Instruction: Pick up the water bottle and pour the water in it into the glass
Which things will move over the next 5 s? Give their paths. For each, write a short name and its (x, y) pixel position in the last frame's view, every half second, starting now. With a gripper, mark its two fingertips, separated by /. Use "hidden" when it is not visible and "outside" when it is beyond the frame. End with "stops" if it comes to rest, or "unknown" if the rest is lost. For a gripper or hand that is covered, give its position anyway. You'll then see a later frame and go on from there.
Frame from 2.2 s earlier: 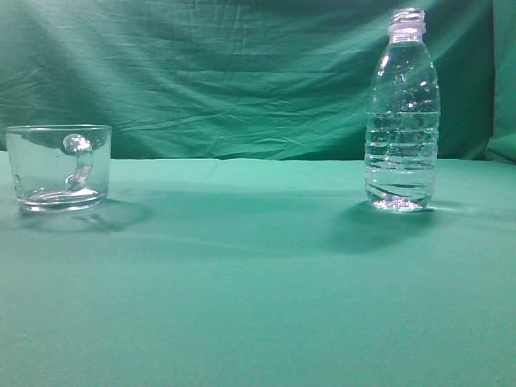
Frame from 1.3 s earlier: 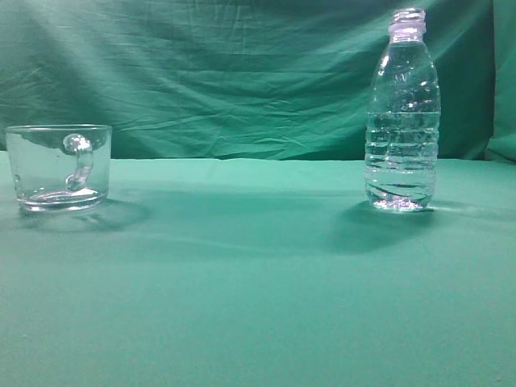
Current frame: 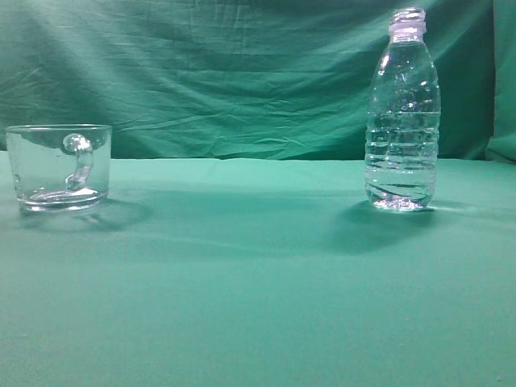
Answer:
clear plastic water bottle: (402, 113) (402, 113) (402, 113) (402, 113) (402, 113) (367, 83) (316, 37) (234, 41) (160, 61) (155, 79) (155, 80)
robot's right gripper: outside outside (414, 61)/(480, 70) (371, 126)/(428, 131) (371, 148)/(406, 151) (373, 149)/(393, 151) (300, 76)/(319, 75) (223, 59)/(240, 53) (175, 97)/(187, 85) (170, 130)/(177, 114) (184, 107)/(183, 89)

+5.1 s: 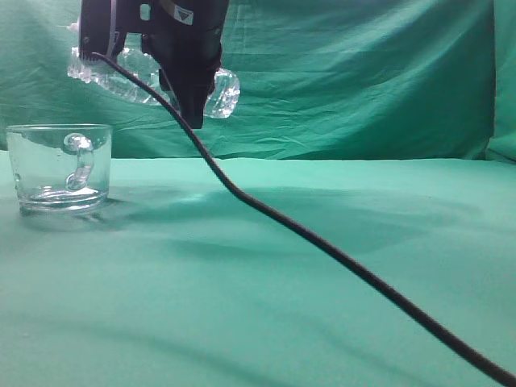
clear plastic water bottle: (155, 80) (157, 73) (159, 71) (165, 84) (222, 60) (292, 26) (367, 0) (382, 67) (391, 105) (392, 112) (392, 113)
robot's right gripper: (183, 102)/(182, 84) (184, 89)/(180, 71) (187, 88)/(182, 69) (191, 93)/(187, 74) (199, 104)/(207, 89) outside (340, 5)/(358, 8) (361, 105)/(376, 106) (365, 139)/(381, 139) (358, 138)/(389, 138) (365, 36)/(413, 44)

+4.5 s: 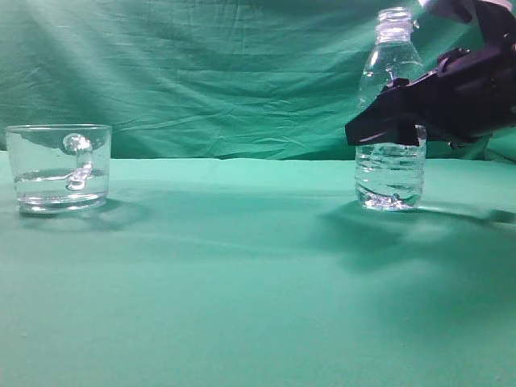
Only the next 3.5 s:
robot's right gripper: (360, 139)/(388, 139) (364, 45)/(412, 53) outside outside stops

